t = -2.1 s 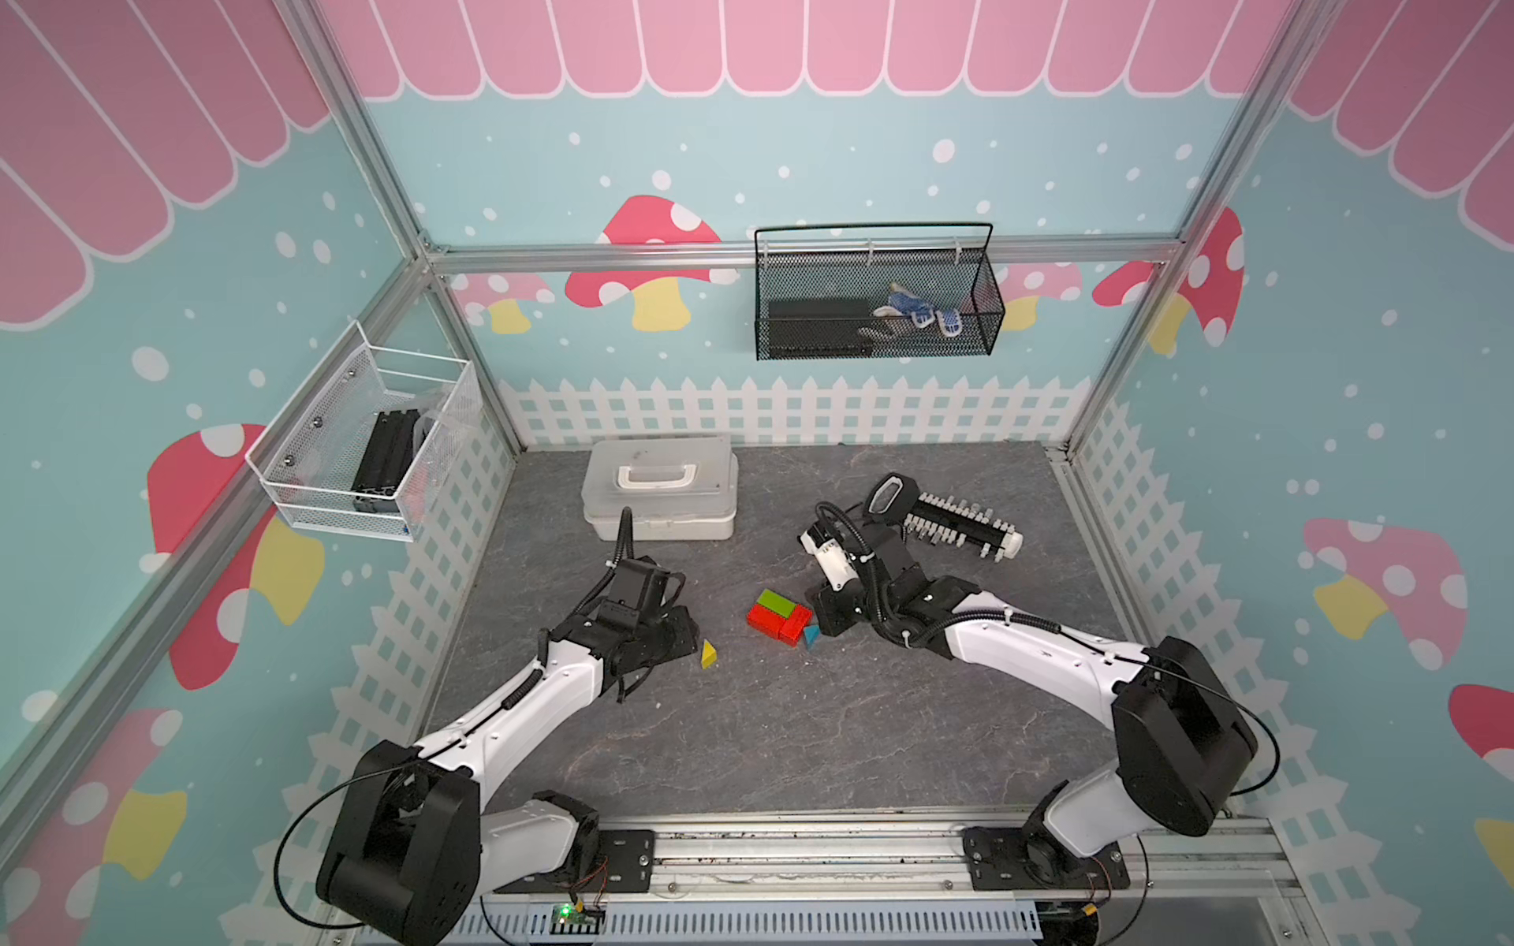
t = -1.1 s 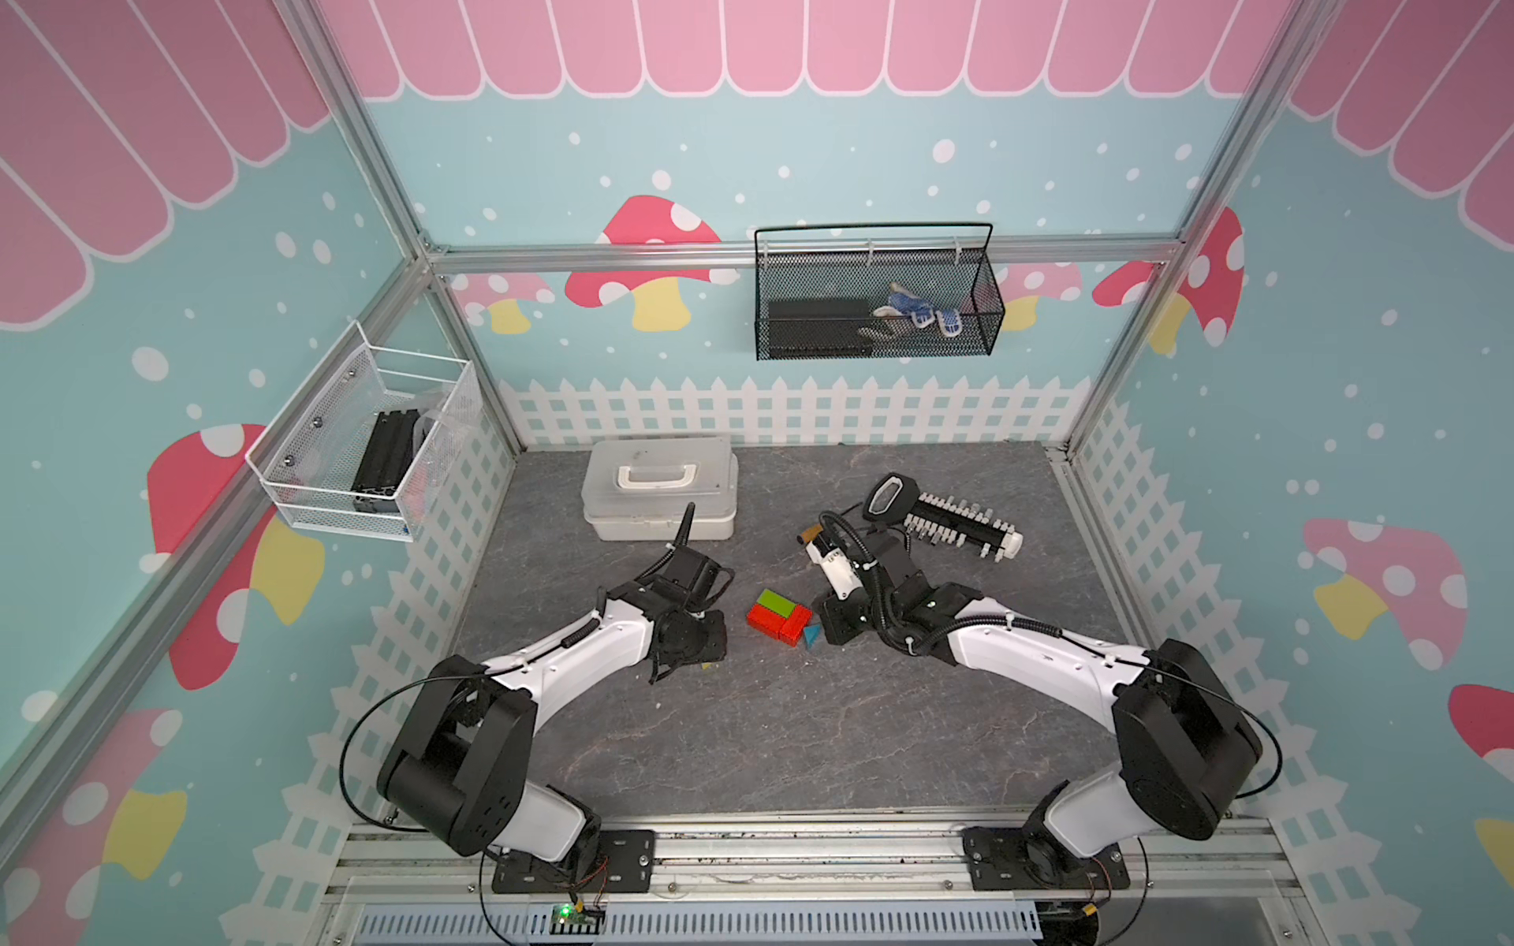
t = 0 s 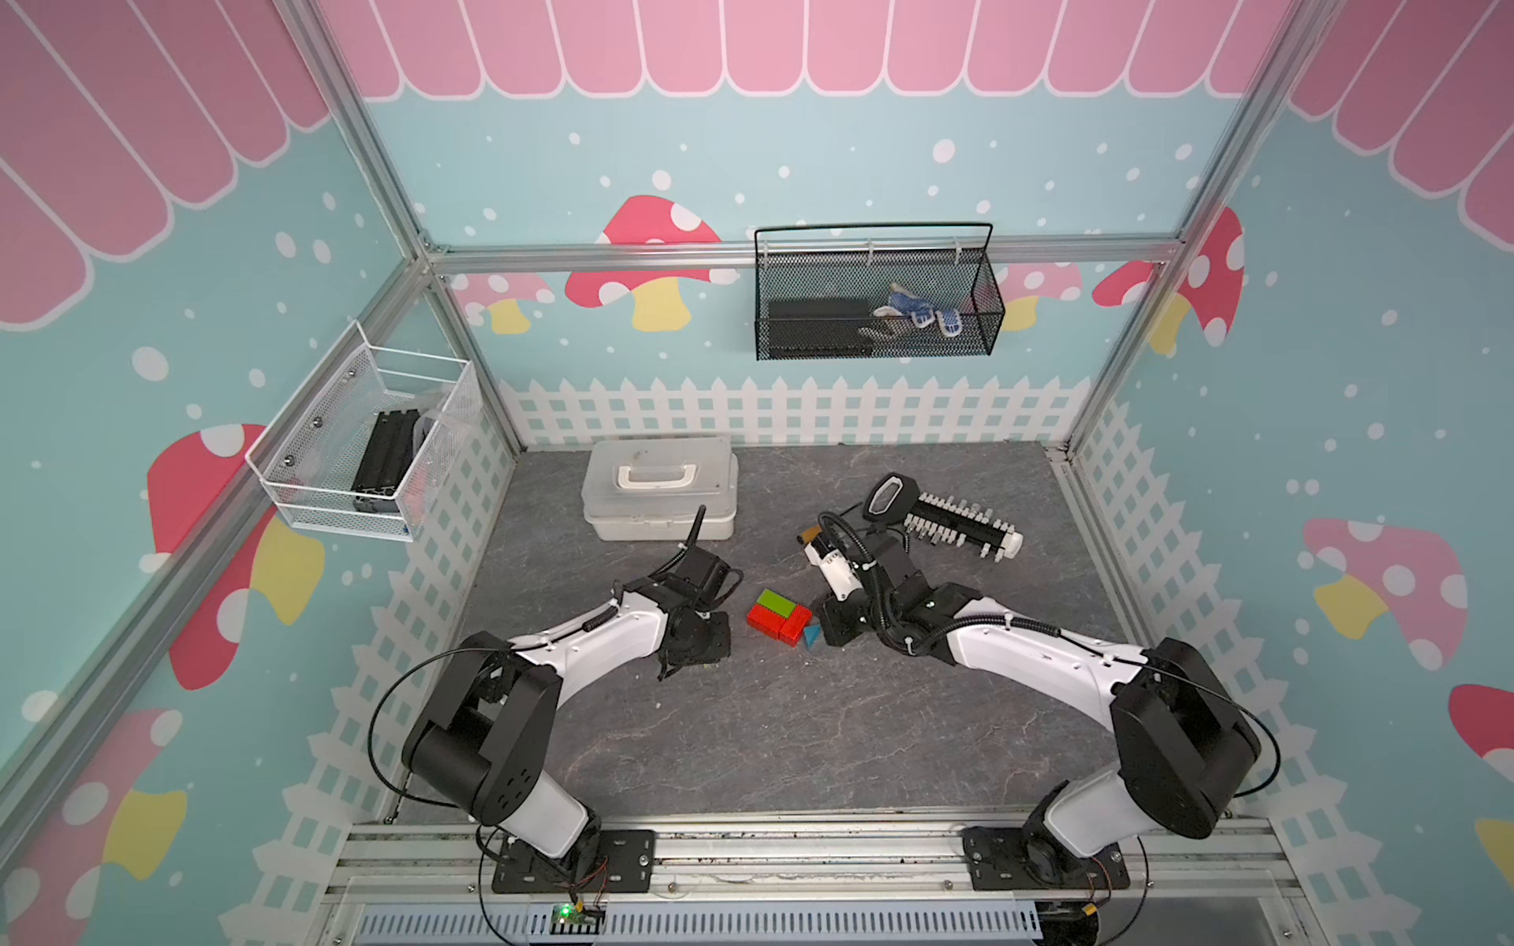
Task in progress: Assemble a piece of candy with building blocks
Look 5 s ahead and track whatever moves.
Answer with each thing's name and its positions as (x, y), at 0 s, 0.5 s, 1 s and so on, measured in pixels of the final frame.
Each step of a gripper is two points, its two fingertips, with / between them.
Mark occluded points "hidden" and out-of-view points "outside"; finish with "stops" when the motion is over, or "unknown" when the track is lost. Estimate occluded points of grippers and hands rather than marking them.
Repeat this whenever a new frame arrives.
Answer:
left gripper: (714, 660)/(719, 643) (724, 642)/(730, 624) (733, 624)/(741, 605) (741, 608)/(751, 589) (745, 608)/(755, 591) (748, 610)/(757, 591) (737, 600)/(746, 582) (727, 589)/(734, 572) (719, 582)/(726, 565) (732, 595)/(739, 578) (737, 602)/(747, 586)
right gripper: (826, 641)/(816, 615) (836, 645)/(826, 618) (847, 649)/(836, 622) (856, 653)/(845, 624) stops

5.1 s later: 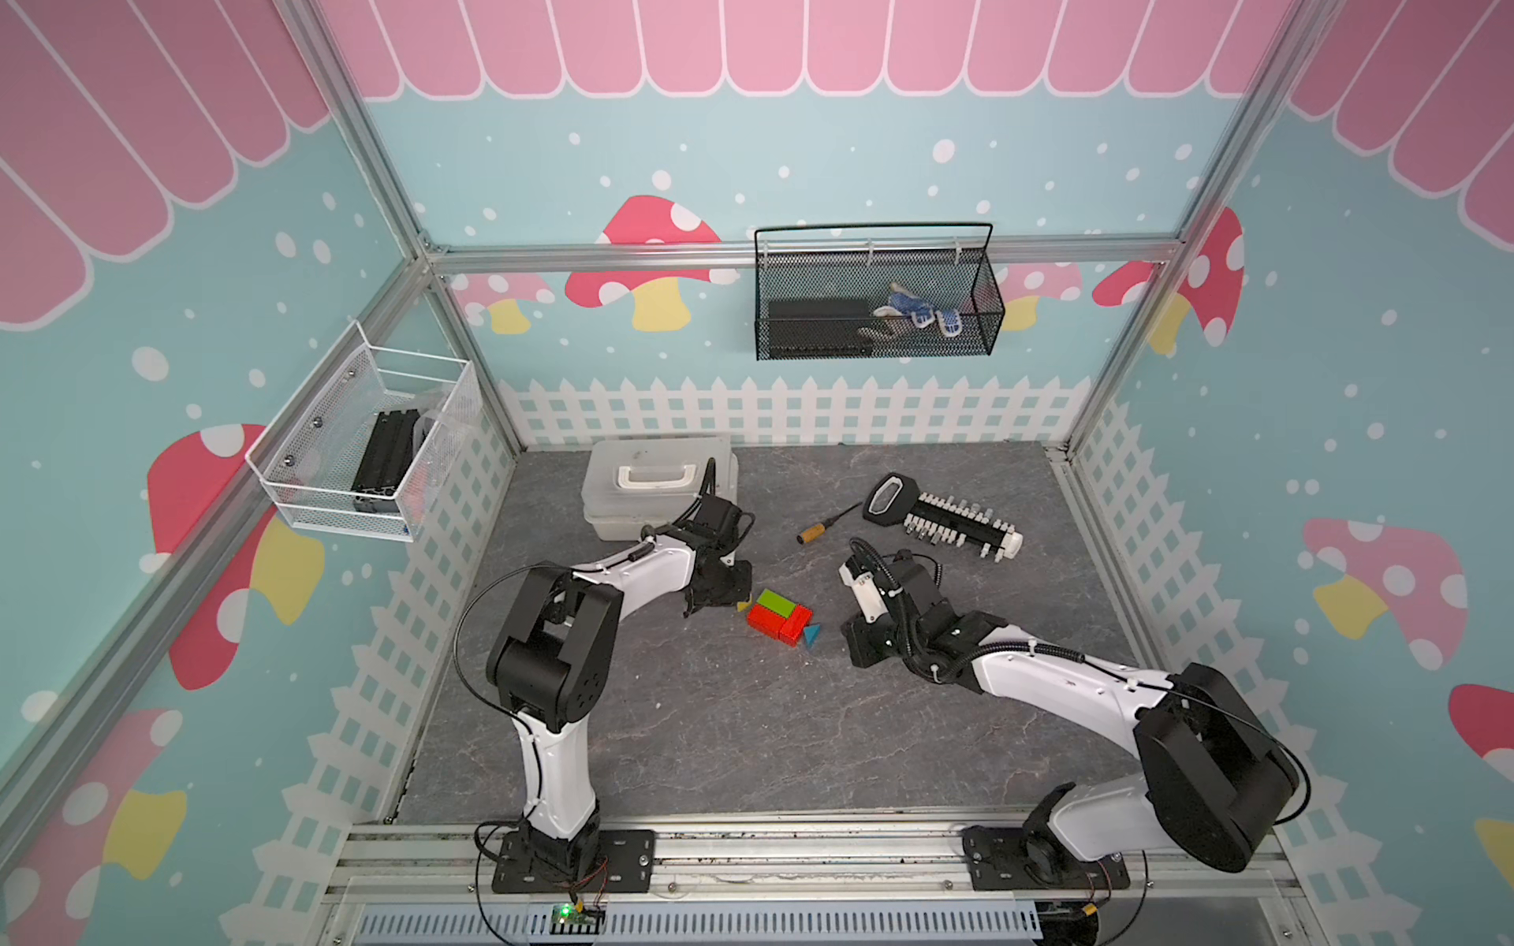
left gripper: (738, 603)/(748, 587) (738, 602)/(748, 586) (741, 596)/(753, 581) (742, 592)/(754, 578) (747, 593)/(759, 578) (749, 594)/(761, 580) (746, 598)/(757, 584) (742, 601)/(754, 587) (739, 605)/(751, 590) (686, 573)/(687, 551) (654, 609)/(650, 581)
right gripper: (856, 662)/(845, 634) (856, 663)/(845, 634) (856, 665)/(845, 636) (856, 666)/(845, 636) (856, 667)/(845, 638) (856, 670)/(844, 639) (854, 672)/(842, 641) (854, 672)/(842, 641) (852, 674)/(840, 643) (895, 648)/(886, 618) (964, 643)/(974, 620)

